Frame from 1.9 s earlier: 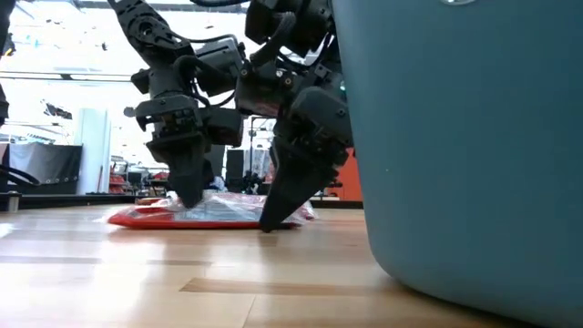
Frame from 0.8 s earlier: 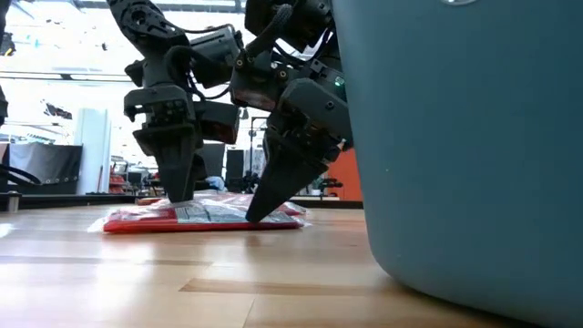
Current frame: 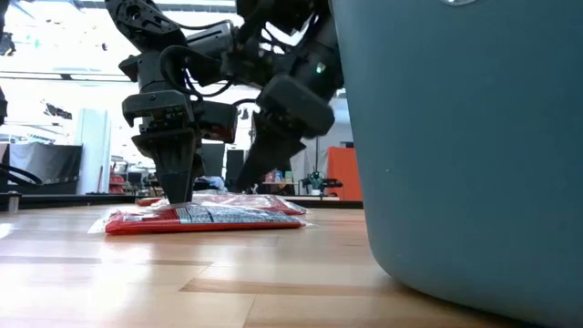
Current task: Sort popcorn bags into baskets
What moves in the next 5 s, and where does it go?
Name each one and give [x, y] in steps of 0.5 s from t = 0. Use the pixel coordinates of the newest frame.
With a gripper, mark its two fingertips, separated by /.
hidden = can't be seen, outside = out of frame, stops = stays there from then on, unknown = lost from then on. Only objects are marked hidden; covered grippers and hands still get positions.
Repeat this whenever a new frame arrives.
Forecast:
red wrapped popcorn bag: [203, 218] [198, 218] [198, 218] [193, 218] [193, 218] [193, 218] [193, 218] [194, 218] [205, 214] [221, 207] [231, 208]
tan and red wrapped popcorn bag: [240, 202] [240, 202] [240, 202] [239, 202] [258, 201] [271, 204] stops
robot's left gripper: [182, 220]/[174, 210] [161, 210]/[152, 195] [164, 169]/[161, 153] [175, 127]/[173, 105] [183, 134]/[182, 113] [175, 184]/[173, 166] [165, 218]/[165, 193] [165, 241]/[164, 208] [168, 235]/[166, 199] [168, 234]/[167, 208] [198, 212]/[199, 210]
robot's right gripper: [235, 195]/[236, 195] [245, 199]/[245, 198] [241, 197]/[242, 196] [244, 222]/[245, 220] [279, 199]/[281, 198] [262, 118]/[264, 119] [225, 164]/[227, 164] [211, 180]/[212, 180] [215, 253]/[216, 252] [233, 202]/[234, 201] [281, 87]/[281, 88]

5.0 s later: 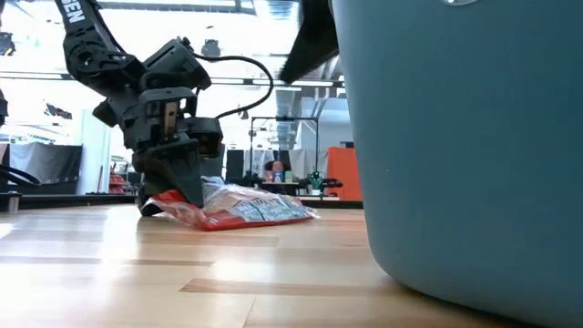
red wrapped popcorn bag: [231, 208] [296, 56] hidden hidden hidden hidden hidden hidden hidden hidden hidden
robot's left gripper: [198, 212]/[199, 210] [286, 51]/[286, 50] outside [462, 33]/[464, 29] [465, 61]/outside [460, 20]/outside [410, 44]/outside outside [218, 54]/[230, 34] [239, 147]/[253, 127] [233, 177]/[250, 159]
robot's right gripper: [281, 87]/[281, 88] outside/[413, 0] outside outside outside outside outside outside [414, 16]/[415, 17] [343, 57]/[344, 57] [307, 147]/[307, 147]

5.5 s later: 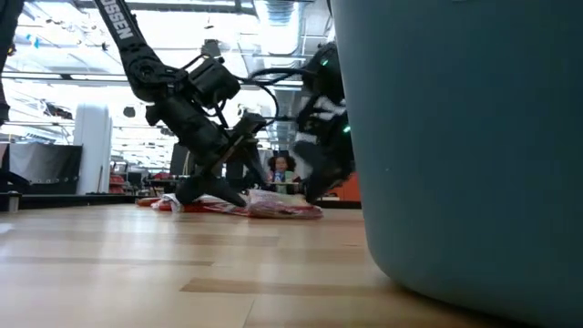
tan and red wrapped popcorn bag: [281, 205] [280, 187] [278, 169] [310, 30] hidden hidden hidden hidden hidden hidden hidden
robot's left gripper: [247, 206]/[266, 187] [261, 201]/[275, 184] [284, 162]/[284, 161] [329, 6]/[329, 5] outside outside [549, 31]/[564, 4] [508, 21]/outside [270, 81]/[280, 53] [239, 159]/[251, 149] [232, 187]/[245, 174]
robot's right gripper: [302, 207]/[303, 207] [292, 214]/[294, 214] [326, 93]/[327, 95] outside outside outside outside outside outside/[431, 1] [371, 73]/[372, 74] [297, 163]/[297, 163]

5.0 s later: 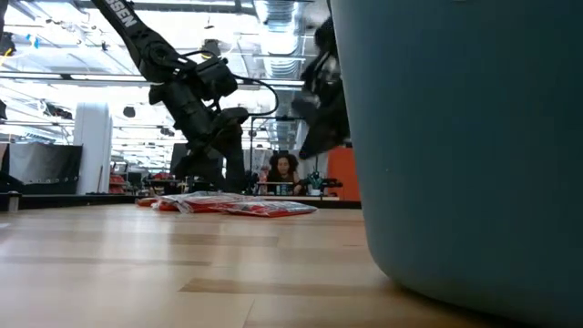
red wrapped popcorn bag: [265, 209] [264, 209] [281, 210] [279, 208] [279, 187] [290, 93] [297, 36] hidden hidden hidden hidden
red wrapped popcorn bag: [220, 203] [220, 203] [220, 203] [231, 204] [237, 205] [230, 206] stops
robot's left gripper: [232, 187]/[245, 174] [235, 186]/[248, 173] [237, 189]/[251, 177] [257, 220]/[272, 203] [264, 216]/[267, 213] [287, 128]/[288, 128] outside outside [558, 17]/[567, 4] outside [256, 83]/[266, 63]
robot's right gripper: [297, 163]/[297, 163] [285, 215]/[286, 215] [302, 222]/[303, 221] [304, 224]/[305, 224] [303, 208]/[304, 208] [377, 78]/[378, 79] [437, 28]/[438, 30] [441, 29]/[441, 31] [449, 29]/[449, 30] [448, 29]/[448, 31] [424, 48]/[425, 49]

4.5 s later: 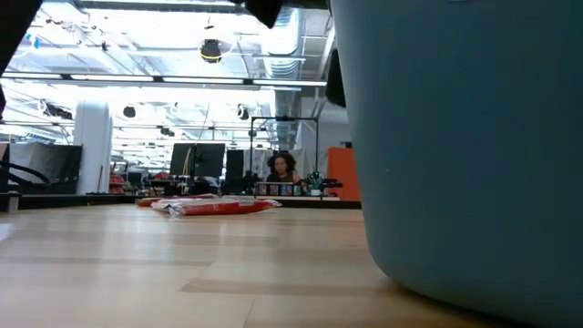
red wrapped popcorn bag: [226, 207] [226, 207] [226, 207] [226, 207] [231, 207] [235, 206] [238, 203] [253, 178] [299, 1] hidden hidden
robot's left gripper: outside [256, 83]/[266, 63] [202, 133]/[213, 116] [193, 156]/[206, 140] [191, 179]/[205, 165] [202, 210]/[216, 194] [212, 218]/[219, 210] [246, 166]/[246, 166] outside outside [569, 2]/outside
robot's right gripper: [448, 29]/[448, 31] [424, 48]/[425, 49] [269, 106]/[270, 107] [239, 183]/[240, 183] [249, 221]/[251, 220] [258, 230]/[260, 230] [263, 221]/[263, 221] [354, 86]/[354, 86] outside outside outside

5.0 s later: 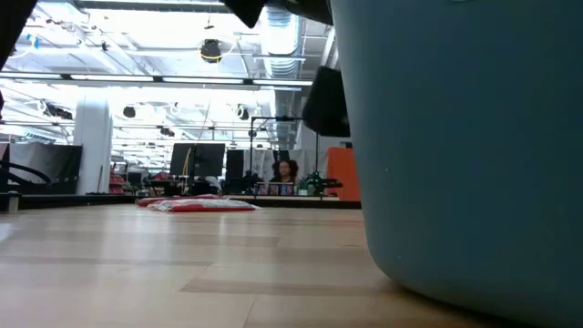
red wrapped popcorn bag: [203, 205] [203, 205] [203, 205] [203, 205] [203, 205] [203, 205] [221, 206] [242, 207] [249, 208] [245, 209] [235, 212]
robot's left gripper: [569, 2]/outside outside outside [264, 112]/[276, 96] [193, 131]/[207, 125] [185, 172]/[199, 164] [185, 203]/[198, 197] [219, 215]/[232, 199] [226, 163]/[235, 150] [188, 174]/[205, 161] [179, 201]/[199, 183]
robot's right gripper: outside outside outside [482, 11]/[483, 13] [395, 49]/[396, 50] [281, 85]/[282, 86] [270, 125]/[272, 126] [272, 127]/[273, 127] [266, 148]/[266, 148] [257, 209]/[258, 210] [235, 209]/[236, 209]

